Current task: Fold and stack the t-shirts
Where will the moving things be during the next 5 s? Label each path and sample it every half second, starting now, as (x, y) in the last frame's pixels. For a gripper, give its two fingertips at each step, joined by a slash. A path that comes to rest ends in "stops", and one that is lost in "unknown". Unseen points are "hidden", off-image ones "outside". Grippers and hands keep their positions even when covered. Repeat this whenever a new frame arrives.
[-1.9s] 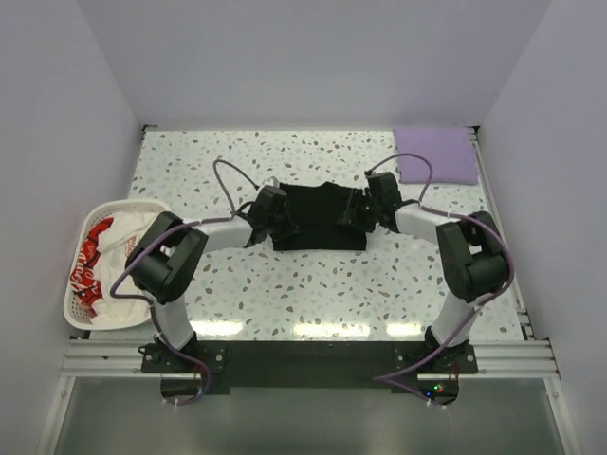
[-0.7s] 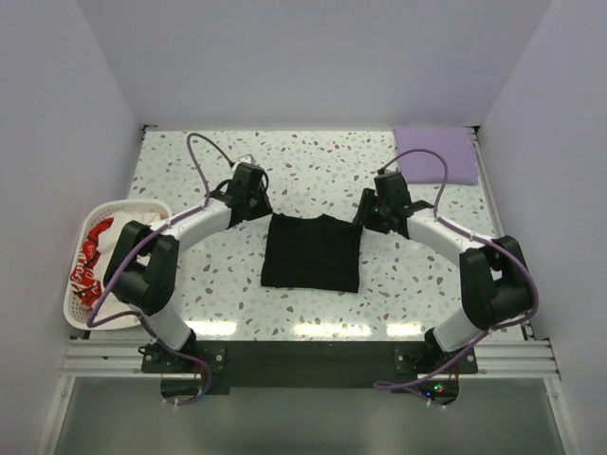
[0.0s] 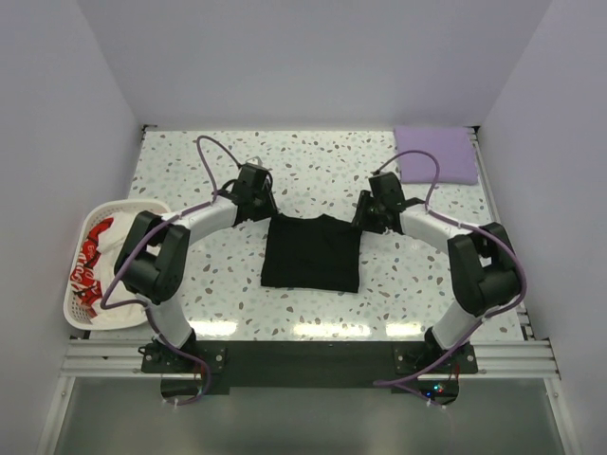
black t-shirt: (312, 252) (312, 252) (313, 248) (316, 241) (318, 236) (319, 237) (320, 238) (320, 239) (321, 239) (319, 239) (327, 233)
robot's left gripper: (270, 213)/(278, 211) (276, 213)/(277, 212) (272, 210)/(272, 210) (271, 204)/(275, 203) (304, 203)/(308, 203) (323, 255)/(323, 255) (323, 251)/(326, 251) (343, 254)/(346, 254) (346, 256)/(348, 256) (345, 255)/(347, 256) (318, 209)/(321, 209)
robot's right gripper: (352, 224)/(362, 227) (355, 227)/(357, 227) (361, 221)/(361, 221) (359, 208)/(359, 208) (357, 203)/(357, 203) (355, 200)/(355, 200) (346, 193)/(367, 200) (352, 201)/(375, 210) (346, 217)/(367, 223) (346, 223)/(356, 225) (356, 221)/(357, 221)

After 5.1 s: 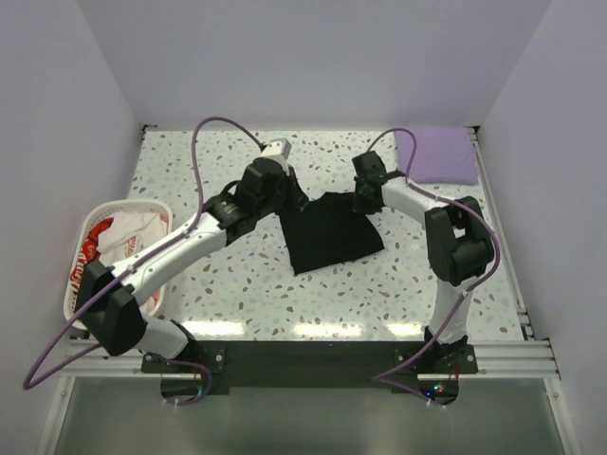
black t-shirt: (330, 230) (354, 189) (367, 168) (386, 153) (407, 148) (417, 146) (421, 145) (425, 144) (420, 148) (427, 155) (429, 155)
robot's left gripper: (305, 200)/(308, 199) (276, 221)/(280, 221) (268, 239)/(271, 240) (267, 243)/(270, 244) (268, 245)/(271, 246) (270, 247)/(272, 248) stops
robot's right gripper: (361, 211)/(362, 211) (385, 161)/(386, 161) (398, 133)/(399, 133) (411, 112)/(412, 112) (426, 109)/(427, 108) (436, 104)/(436, 104) (440, 102)/(441, 101) (445, 103)/(446, 103) (444, 103)/(459, 98) (439, 102)/(471, 93) (411, 117)/(446, 113)

